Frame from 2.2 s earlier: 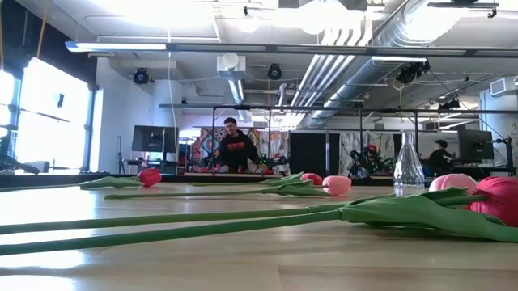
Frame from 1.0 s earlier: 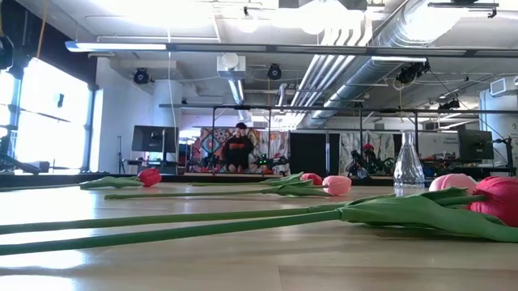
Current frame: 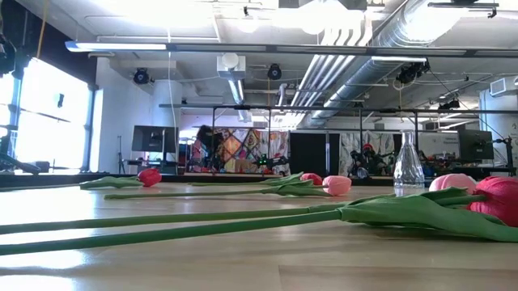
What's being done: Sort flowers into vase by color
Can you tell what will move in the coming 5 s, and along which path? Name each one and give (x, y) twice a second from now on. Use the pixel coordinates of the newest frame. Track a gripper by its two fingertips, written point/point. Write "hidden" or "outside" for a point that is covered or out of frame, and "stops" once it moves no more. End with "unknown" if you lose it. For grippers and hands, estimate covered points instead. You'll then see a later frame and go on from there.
robot's right gripper: outside outside outside outside outside outside outside (421, 92)/(446, 92) (431, 157)/(456, 156) (435, 190)/(460, 190) (431, 199)/(453, 200)

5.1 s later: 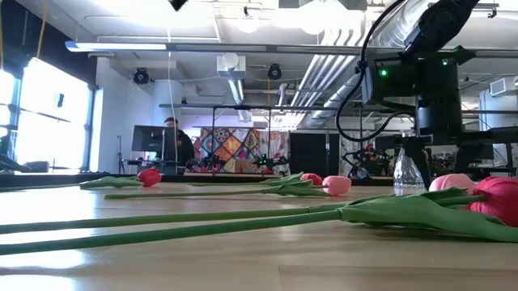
green-stemmed tulip: hidden hidden (393, 158) (337, 50) hidden hidden hidden hidden hidden hidden hidden
robot's left gripper: outside (218, 5)/outside (227, 2)/outside outside outside outside outside outside outside outside outside
robot's right gripper: (433, 198)/(451, 199) (441, 198)/(442, 198) (385, 154)/(385, 155) (314, 29)/(314, 29) outside outside outside outside outside stops

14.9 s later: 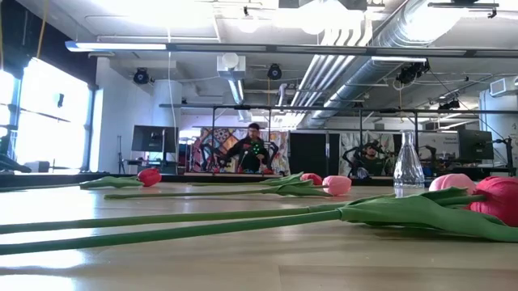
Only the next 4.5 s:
robot's left gripper: outside outside outside outside outside (193, 55)/(197, 44) (153, 131)/(161, 129) (131, 168)/(139, 167) (126, 186)/(132, 188) (134, 186)/(134, 186)

